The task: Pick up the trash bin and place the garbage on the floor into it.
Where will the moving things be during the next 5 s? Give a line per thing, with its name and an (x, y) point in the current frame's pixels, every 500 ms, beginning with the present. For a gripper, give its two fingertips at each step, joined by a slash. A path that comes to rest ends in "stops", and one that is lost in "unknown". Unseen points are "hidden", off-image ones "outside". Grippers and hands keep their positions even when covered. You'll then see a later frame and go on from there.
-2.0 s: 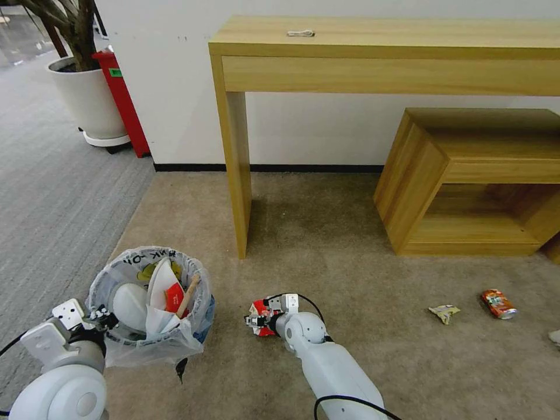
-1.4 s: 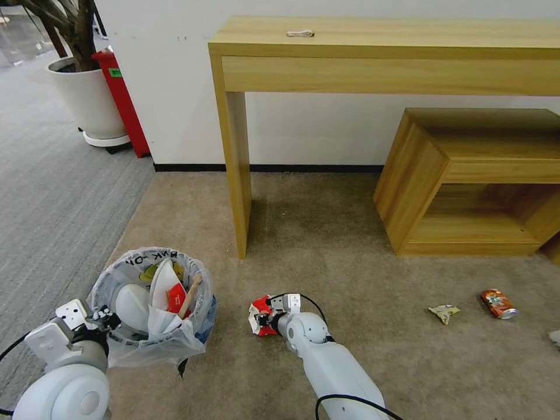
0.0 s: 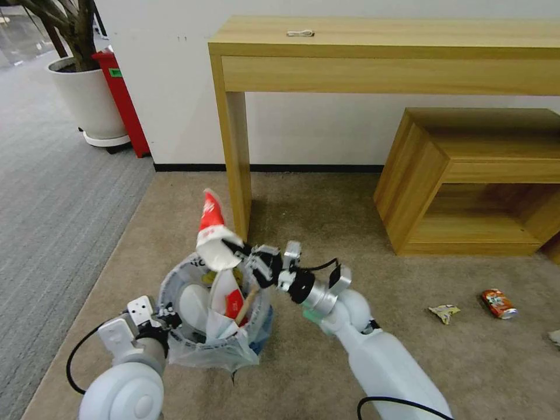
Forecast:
trash bin with plastic liner: (216, 309) (221, 308) (222, 307) (203, 300) (186, 294) (176, 285) (174, 282) stops
red and white paper cup: (217, 236) (213, 279) (207, 313) (194, 311) (180, 308) (170, 300) (168, 296) stops
blue and white paper cup: hidden hidden hidden hidden hidden hidden hidden hidden hidden (455, 314) (395, 281)
crumpled yellow wrapper: (444, 313) (444, 313) (444, 313) (444, 313) (444, 313) (444, 313) (442, 312) (425, 302) (383, 283) (330, 267) (279, 261)
crushed orange can: (499, 304) (499, 304) (499, 304) (499, 304) (499, 304) (499, 304) hidden (475, 290) (425, 264) (363, 243) (307, 232)
robot's left gripper: (171, 306)/(171, 306) (179, 306)/(180, 305) (180, 305)/(180, 305) (156, 300)/(156, 300) (146, 299)/(146, 299) (126, 284)/(127, 284) (127, 284)/(128, 284) stops
robot's right gripper: (225, 242)/(225, 243) (200, 280)/(200, 280) (210, 271)/(199, 294) (322, 197)/(292, 211) (411, 209)/(373, 212) (482, 231)/(435, 231) (501, 220)/(450, 222) (521, 223)/(468, 223) stops

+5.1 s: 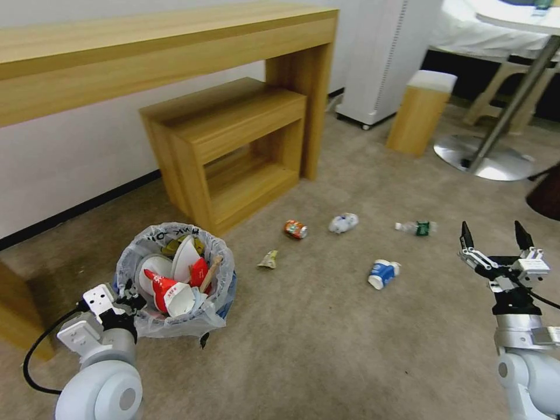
trash bin with plastic liner: (176, 280) (172, 279) (169, 278) (171, 282) (177, 297) (184, 314) (187, 307) (190, 310) (192, 312) (186, 311) (175, 310)
red and white paper cup: (171, 295) (167, 294) (165, 292) (167, 297) (172, 313) (177, 327) (180, 319) (182, 321) (185, 323) (178, 323) (169, 323)
blue and white paper cup: (382, 274) (379, 272) (384, 288) (397, 324) (406, 347) (404, 343) (404, 343) (408, 354) (415, 374) stops
crumpled yellow wrapper: (269, 260) (264, 260) (264, 275) (264, 307) (264, 327) (263, 325) (263, 325) (263, 335) (263, 352) stops
crushed orange can: (296, 229) (291, 229) (292, 241) (295, 267) (297, 283) (296, 281) (296, 281) (297, 289) (298, 303) stops
robot's left gripper: (131, 283)/(131, 283) (128, 282)/(128, 282) (124, 280)/(124, 280) (124, 282)/(124, 282) (130, 304)/(130, 303) (147, 317)/(147, 317) (140, 308)/(140, 308) (142, 310)/(142, 310) (145, 311)/(146, 311) (139, 312)/(139, 312) (126, 310)/(126, 310)
robot's right gripper: (517, 224)/(465, 224) (513, 223)/(461, 224) (513, 225)/(461, 225) (513, 224)/(461, 225) (513, 224)/(461, 225) (509, 226)/(457, 227) (506, 226)/(455, 227) (503, 225)/(453, 228) (503, 226)/(453, 228) (482, 238)/(436, 240) (429, 282)/(393, 281)

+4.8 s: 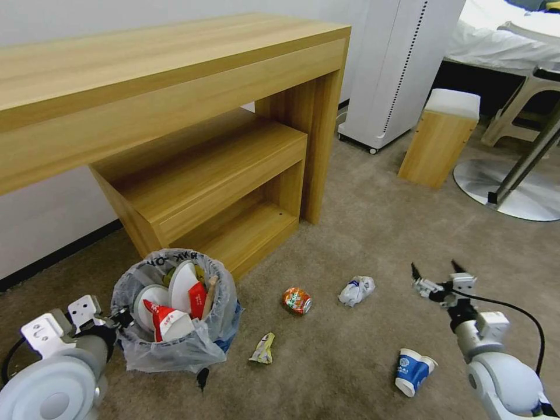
trash bin with plastic liner: (176, 310) (174, 311) (175, 311) (174, 312) (173, 312) (172, 312) (181, 314) (189, 325) (194, 325) (196, 325) (205, 325)
red and white paper cup: (169, 322) (168, 324) (169, 324) (168, 324) (167, 325) (166, 325) (174, 327) (182, 338) (186, 337) (189, 337) (198, 337)
blue and white paper cup: (414, 371) (414, 371) (414, 371) (414, 371) (423, 377) (422, 375) (386, 277) (314, 220) (270, 219) (228, 235) (192, 261)
robot's left gripper: (127, 309)/(127, 309) (126, 311)/(126, 311) (127, 312)/(127, 311) (126, 313)/(126, 312) (126, 312)/(126, 312) (125, 313)/(125, 312) (134, 316)/(135, 315) (140, 325)/(140, 325) (145, 323)/(146, 323) (149, 325)/(149, 324) (158, 323)/(158, 323)
robot's right gripper: (451, 266)/(411, 268) (413, 320)/(379, 311) (428, 357)/(391, 349) (436, 380)/(398, 372) (436, 379)/(418, 375) (427, 375)/(427, 375) (387, 273)/(387, 273) (315, 228)/(314, 228) (277, 226)/(277, 226) (236, 239)/(236, 239) (204, 269)/(204, 270)

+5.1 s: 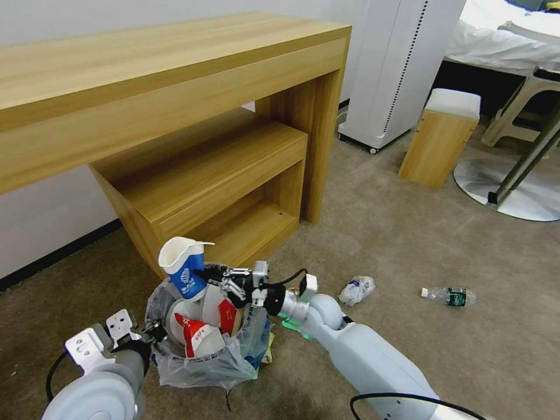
trash bin with plastic liner: (207, 325) (204, 322) (195, 315) (184, 313) (179, 312) (181, 314) stops
red and white paper cup: (200, 337) (195, 335) (188, 329) (177, 327) (171, 326) (173, 328) (174, 331) stops
blue and white paper cup: (185, 267) (179, 282) (159, 292) (146, 292) (141, 292) (143, 294) (145, 297) stops
crumpled yellow wrapper: (263, 349) (263, 349) (263, 349) (263, 349) (263, 349) (263, 349) (263, 349) (263, 349) (263, 349) (263, 349) (274, 332)
robot's left gripper: (160, 323)/(161, 322) (157, 321)/(157, 320) (148, 316)/(149, 316) (133, 312)/(134, 312) (127, 312)/(128, 312) (130, 315)/(130, 315) stops
robot's right gripper: (196, 272)/(196, 273) (194, 279)/(192, 284) (248, 267)/(238, 290) (319, 257)/(290, 266) (345, 292)/(313, 292) (325, 304)/(295, 302) (308, 338)/(278, 330) (299, 338)/(270, 330) (285, 339)/(258, 332) (275, 343)/(262, 341) (274, 344)/(270, 343)

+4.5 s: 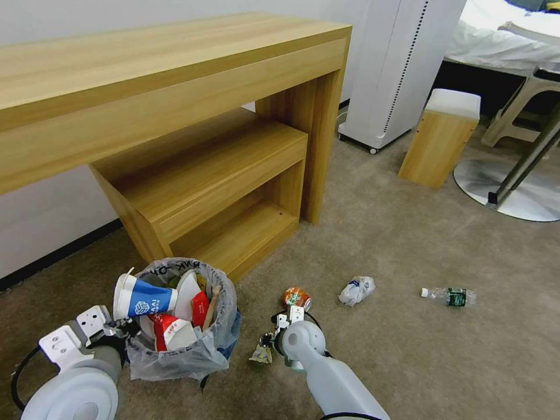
trash bin with plastic liner: (182, 318) (184, 318) (185, 318) (201, 323) (208, 326) (209, 327) (211, 327) (206, 321) (200, 319) (197, 317) (195, 319)
red and white paper cup: (173, 332) (175, 332) (178, 333) (192, 337) (199, 339) (202, 341) (203, 341) (197, 333) (192, 332) stops
blue and white paper cup: (144, 297) (147, 298) (149, 298) (163, 303) (170, 306) (173, 306) (174, 306) (168, 300) (162, 298) stops
crumpled yellow wrapper: (263, 349) (274, 332) (285, 314) (269, 251) (225, 261) (201, 302) (185, 330) (188, 339) (183, 339) stops
robot's left gripper: (130, 318)/(130, 318) (131, 319)/(131, 318) (136, 319)/(136, 319) (152, 325)/(153, 325) (159, 326)/(159, 326) (160, 326)/(161, 326) (162, 326)/(163, 326) (157, 321)/(158, 321) (149, 318)/(149, 318) (146, 315)/(146, 315) (143, 320)/(144, 320)
robot's right gripper: (275, 343)/(262, 341) (274, 344)/(270, 343) (284, 302)/(284, 302) (263, 230)/(263, 230) (221, 257)/(221, 257) (196, 296)/(196, 296) (190, 300)/(186, 317) (246, 246)/(228, 272) (356, 243)/(324, 246) (397, 250)/(363, 248) (362, 269)/(332, 265)

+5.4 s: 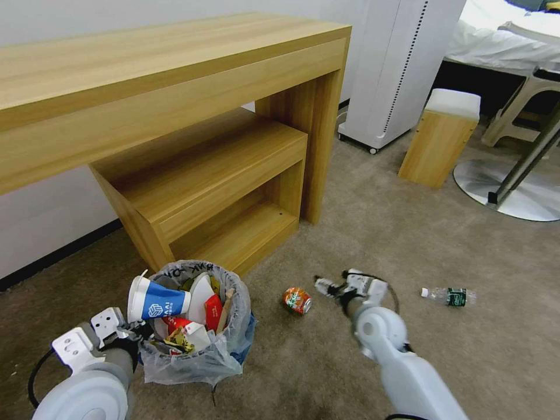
trash bin with plastic liner: (194, 321) (194, 322) (195, 322) (196, 323) (197, 323) (206, 328) (228, 337) (238, 336) (240, 333) (235, 332) (230, 330)
red and white paper cup: (187, 333) (187, 334) (188, 335) (189, 335) (190, 335) (198, 339) (219, 347) (228, 346) (232, 345) (225, 344) (221, 344)
blue and white paper cup: (157, 300) (158, 302) (158, 302) (159, 303) (160, 303) (169, 307) (192, 313) (201, 312) (205, 312) (197, 310) (193, 308)
crumpled yellow wrapper: (178, 340) (180, 341) (180, 342) (181, 342) (182, 342) (190, 346) (211, 355) (220, 354) (224, 353) (217, 352) (213, 351)
crushed orange can: (297, 300) (297, 300) (297, 300) (297, 300) (298, 300) (291, 270) (245, 220) (195, 255) (184, 286) (217, 304) (234, 315)
robot's left gripper: (145, 321)/(146, 320) (145, 323)/(145, 322) (146, 322)/(146, 322) (146, 323)/(147, 323) (147, 323)/(147, 322) (152, 325)/(152, 325) (179, 334)/(179, 334) (190, 332)/(190, 332) (193, 331)/(194, 331) (185, 330)/(186, 330) (182, 329)/(182, 329)
robot's right gripper: (336, 291)/(310, 280) (325, 306)/(300, 292) (317, 304)/(298, 293) (310, 308)/(295, 299) (307, 305)/(303, 303) (309, 281)/(307, 281) (262, 227)/(260, 226) (211, 258)/(210, 259) (202, 284)/(201, 286) (235, 303)/(233, 305) (250, 293)/(241, 303)

